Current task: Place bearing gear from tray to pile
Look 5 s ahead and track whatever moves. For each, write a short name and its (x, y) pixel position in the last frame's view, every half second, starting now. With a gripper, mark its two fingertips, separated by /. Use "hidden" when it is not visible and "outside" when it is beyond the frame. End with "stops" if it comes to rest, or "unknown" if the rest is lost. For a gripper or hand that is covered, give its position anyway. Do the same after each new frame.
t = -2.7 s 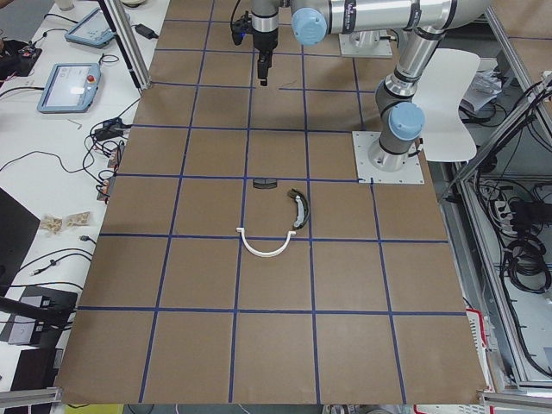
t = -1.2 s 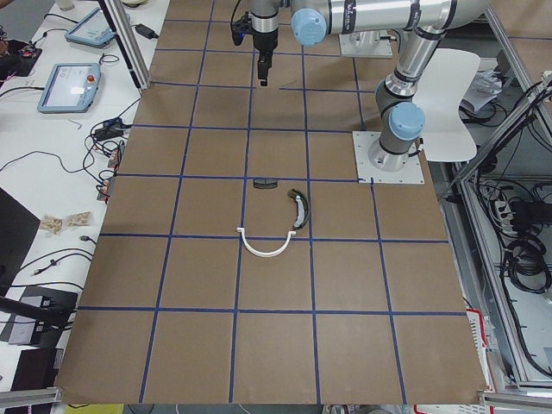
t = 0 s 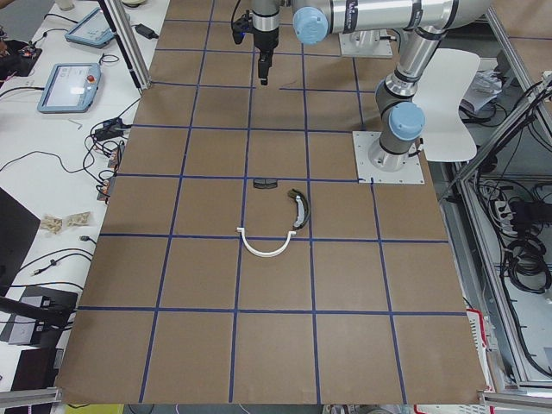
robot's left gripper: (265, 85)/(269, 68) (264, 86)/(268, 69) (264, 86)/(268, 69) (264, 86)/(268, 69) (265, 88)/(269, 71) (264, 88)/(268, 71) (264, 88)/(268, 71) (263, 89)/(267, 72) (262, 91)/(267, 74) (261, 94)/(265, 78) (263, 95)/(267, 80)
robot's right gripper: outside outside outside outside (252, 19)/(252, 16) (257, 54)/(258, 51) (272, 90)/(273, 87) (273, 99)/(275, 92) (255, 78)/(257, 67) (239, 39)/(243, 29) (242, 8)/outside

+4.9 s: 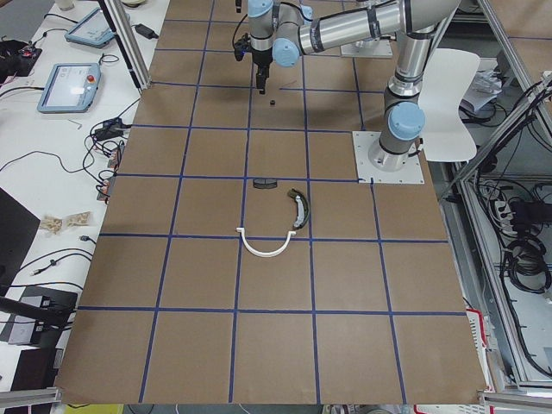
small black bearing gear: (273, 103) (273, 103) (273, 103) (272, 103) (271, 103) (267, 112) (256, 138) (246, 164) (259, 189) (266, 202) (267, 203)
robot's left gripper: (263, 95)/(267, 79) (265, 100)/(269, 85) (268, 105)/(272, 91) (270, 109)/(274, 99) (270, 108)/(273, 101) (265, 105)/(267, 102) (248, 119)/(249, 115) (244, 165)/(244, 160) (260, 200)/(260, 195) (264, 204)/(264, 199) (264, 205)/(264, 199)
robot's right gripper: (240, 13)/(241, 3) outside outside outside outside outside outside outside outside outside outside

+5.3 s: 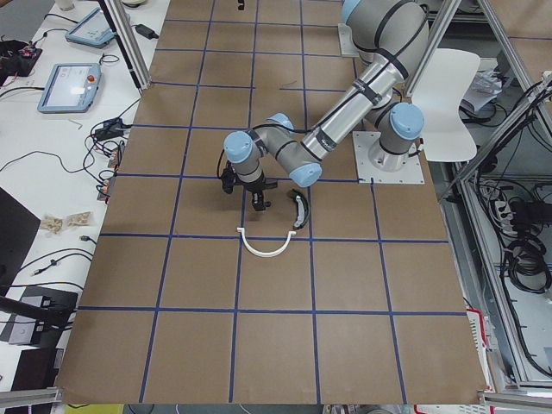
small black bearing gear: (241, 8) hidden hidden hidden hidden (266, 91) stops
robot's left gripper: (263, 209)/(262, 191) (253, 205)/(254, 183) (240, 178)/(242, 158) (239, 156)/(240, 138) (237, 141)/(239, 123) (241, 118)/(243, 102) (248, 100)/(251, 86) (252, 95)/(256, 80) (257, 99)/(261, 86) (264, 100)/(267, 88) (267, 100)/(269, 90)
robot's right gripper: (243, 11)/(243, 9) (249, 45)/(250, 42) (261, 77)/(262, 74) (268, 88)/(269, 85) (262, 88)/(264, 79) (251, 61)/(253, 49) (251, 23)/(253, 11) outside outside stops

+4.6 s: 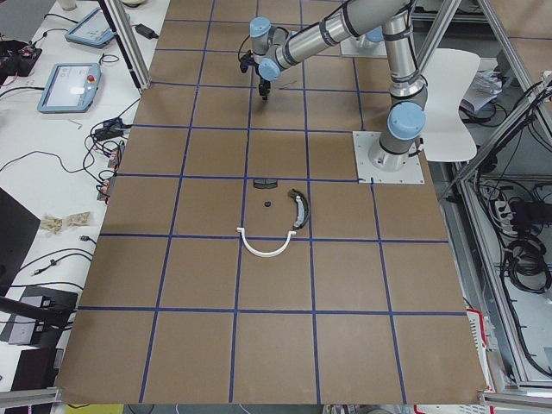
small black bearing gear: (266, 91) (266, 91) (266, 91) (260, 96) (250, 105) (250, 130) (256, 164) (262, 198) (265, 210) stops
robot's left gripper: (266, 100)/(269, 90) (266, 99)/(269, 89) (266, 98)/(268, 90) (265, 95)/(266, 92) (254, 104)/(254, 100) (241, 136)/(241, 132) (253, 191)/(253, 186) (265, 209)/(265, 204) (265, 212)/(265, 206) (265, 212)/(265, 206) (264, 217)/(264, 198)

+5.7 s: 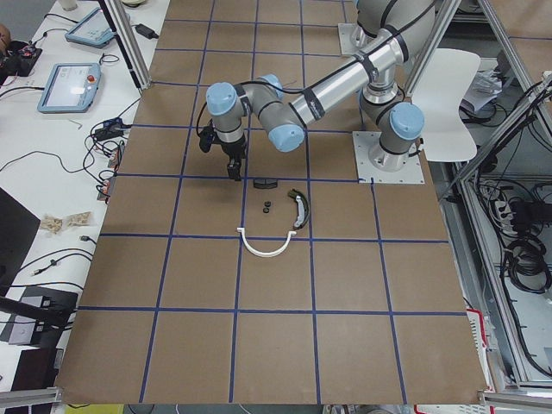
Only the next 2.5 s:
robot's left gripper: (239, 181)/(243, 160) (237, 128)/(241, 109) (250, 90)/(257, 74) (260, 76)/(267, 59) (268, 76)/(274, 60) (270, 80)/(275, 63)

